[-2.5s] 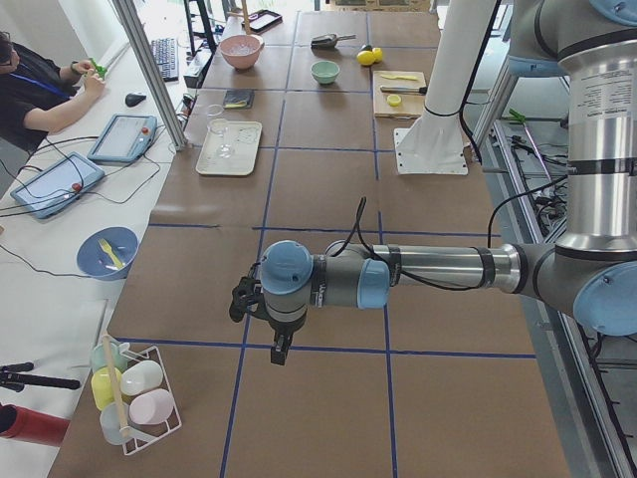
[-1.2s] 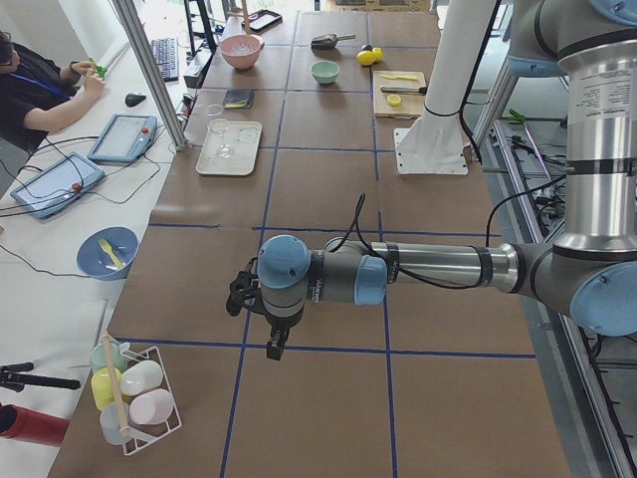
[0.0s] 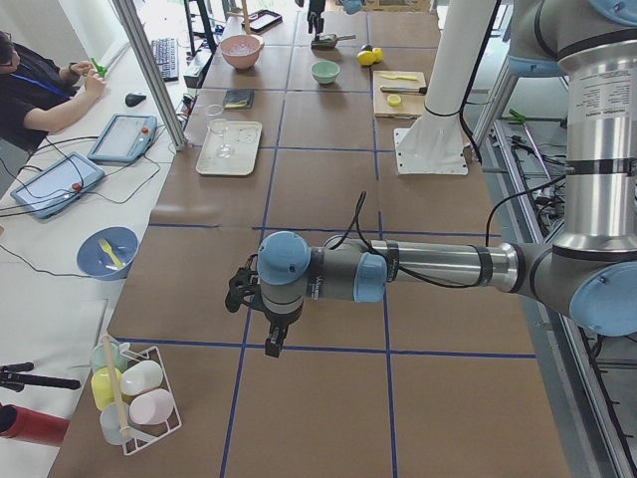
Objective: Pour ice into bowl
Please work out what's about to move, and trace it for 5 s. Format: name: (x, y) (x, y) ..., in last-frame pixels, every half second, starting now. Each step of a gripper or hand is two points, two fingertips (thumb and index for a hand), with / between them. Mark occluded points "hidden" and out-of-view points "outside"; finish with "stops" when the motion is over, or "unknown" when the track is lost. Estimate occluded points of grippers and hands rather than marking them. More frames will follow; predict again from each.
green bowl: (324, 72) (324, 72) (324, 72) (321, 74) (318, 89) (315, 122) (315, 141) (314, 160) (314, 178) stops
hand on the left: (89, 72)/(96, 67) (94, 54)/(99, 49) (98, 45)/(103, 40) (100, 52)/(107, 46) (100, 60)/(109, 55) (99, 68)/(108, 65) stops
robot's left gripper: (277, 348)/(288, 311) (275, 346)/(287, 310) (274, 346)/(287, 310) (274, 346)/(287, 310) (276, 347)/(288, 311) (276, 348)/(288, 311) (276, 347)/(288, 311) (276, 347)/(288, 311) (275, 347)/(288, 311) (266, 340)/(281, 305) (254, 329)/(273, 296)
robot's right gripper: (317, 42)/(311, 35) (323, 64)/(317, 57) (324, 69)/(321, 65) (321, 68)/(321, 67) (314, 82)/(314, 82) (314, 117)/(314, 116) (312, 155)/(313, 154) (314, 166)/(314, 165) (311, 167)/(312, 157) (285, 127)/(285, 115) (273, 64)/(268, 54)

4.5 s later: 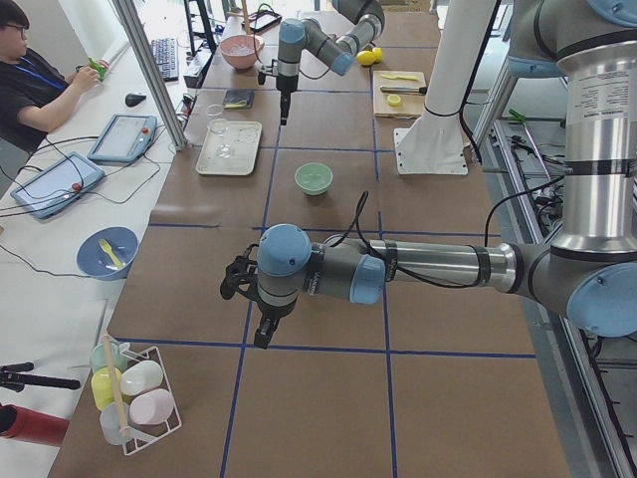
robot's left gripper: (265, 339)/(281, 304) (254, 329)/(273, 296) (232, 308)/(258, 281) (222, 264)/(246, 238) (248, 245)/(264, 221) (283, 260)/(292, 235) (300, 273)/(306, 248) (312, 282)/(315, 257) (308, 281)/(311, 257) (306, 288)/(309, 264) (299, 288)/(302, 264)
robot's right gripper: (284, 124)/(284, 112) (273, 61)/(268, 51) (288, 18)/(280, 9) (302, 4)/outside (304, 4)/outside (305, 5)/outside (308, 5)/outside stops

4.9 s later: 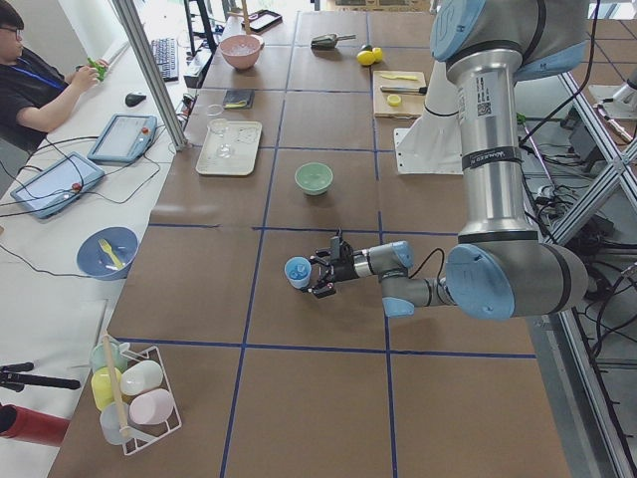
light blue cup: (298, 272) (297, 271) (296, 269) (295, 268) (294, 239) (293, 212) (291, 209) (291, 198) (292, 188) (297, 180) (298, 177)
hand on the right: (87, 68)/(96, 71) (83, 67)/(91, 70) (82, 67)/(90, 70) (82, 68)/(89, 70) (80, 68)/(88, 70) (79, 68)/(88, 70) (79, 68)/(88, 70) (80, 69)/(89, 71) (80, 70)/(89, 68) (77, 66)/(83, 58) (73, 69)/(80, 65)
robot's left gripper: (300, 289)/(303, 264) (294, 284)/(296, 260) (291, 288)/(293, 264) (288, 282)/(290, 264) (287, 262)/(291, 246) (282, 225)/(290, 212) (277, 216)/(287, 210) (274, 206)/(284, 205) (281, 188)/(290, 191) (287, 179)/(295, 188) (288, 172)/(294, 186)

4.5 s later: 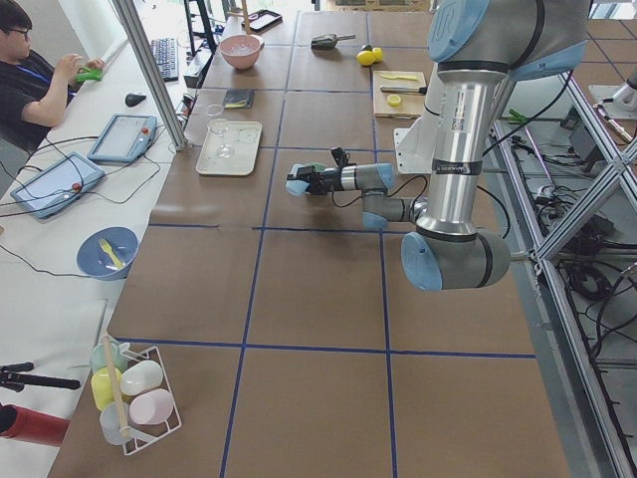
light blue cup: (298, 179) (298, 177) (299, 175) (300, 173) (301, 170) (304, 164) (313, 153) (316, 151) (314, 163) (311, 174) (304, 203)
hand on the right: (77, 66)/(83, 58) (73, 70)/(80, 66) (69, 74)/(77, 74) (65, 78)/(75, 81) (68, 76)/(76, 80) stops
robot's left gripper: (287, 178)/(295, 188) (288, 172)/(294, 186) (290, 166)/(294, 183) (292, 164)/(294, 182) (293, 163)/(296, 182) (295, 153)/(297, 172) (301, 145)/(306, 157) (307, 146)/(315, 143) (307, 150)/(315, 139) (302, 177)/(309, 163) (289, 223)/(296, 206)

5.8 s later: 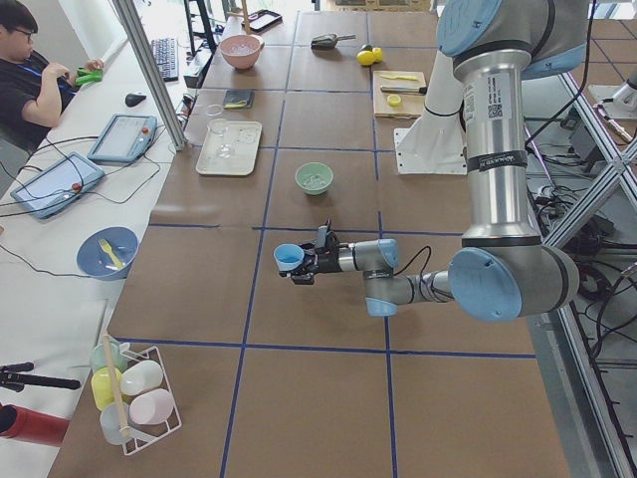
light blue cup: (289, 258) (289, 261) (291, 263) (295, 263) (297, 265) (299, 267) (300, 268) (300, 268) hidden hidden hidden
hand on the right: (64, 76)/(71, 75) (69, 75)/(76, 75) (68, 75)/(76, 76) (63, 76)/(70, 76) (71, 72)/(77, 74) (79, 68)/(85, 72) stops
robot's left gripper: (280, 272)/(284, 255) (279, 275)/(283, 258) (283, 277)/(287, 259) (288, 277)/(292, 259) (290, 281)/(296, 258) (293, 272)/(301, 249) (274, 260)/(287, 239) (235, 273)/(258, 256) (218, 305)/(239, 281) (258, 329)/(268, 295) (281, 336)/(288, 300)
robot's right gripper: (314, 5)/outside (314, 5)/outside (314, 5)/outside (314, 5)/outside (314, 5)/outside (313, 5)/outside (311, 4)/outside (309, 3)/outside (307, 13)/(300, 7) (306, 33)/(299, 27) (314, 72)/(308, 64)

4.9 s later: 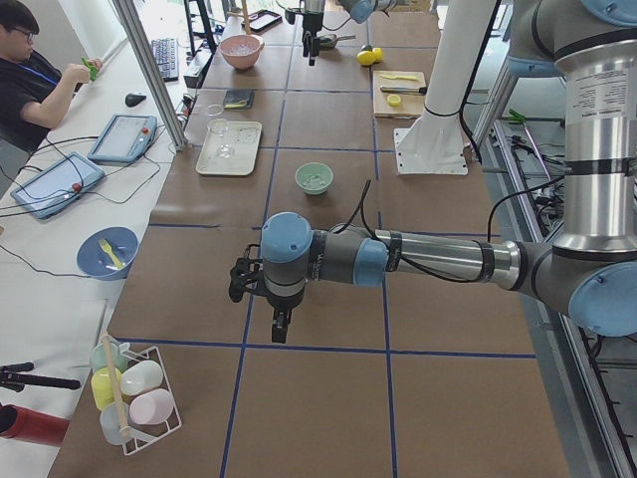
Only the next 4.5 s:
green bowl: (314, 178) (314, 178) (314, 178) (314, 178) (312, 173) (308, 160) (305, 147) (305, 127) (311, 97) (317, 66)
robot's right gripper: (312, 67)/(306, 59) (321, 113)/(318, 102) (314, 155)/(314, 141) (313, 170)/(314, 156) (315, 170)/(315, 163) (315, 166)/(315, 165) (305, 143)/(305, 143) (299, 102)/(299, 101) (303, 70)/(303, 70) (314, 58)/(313, 58)

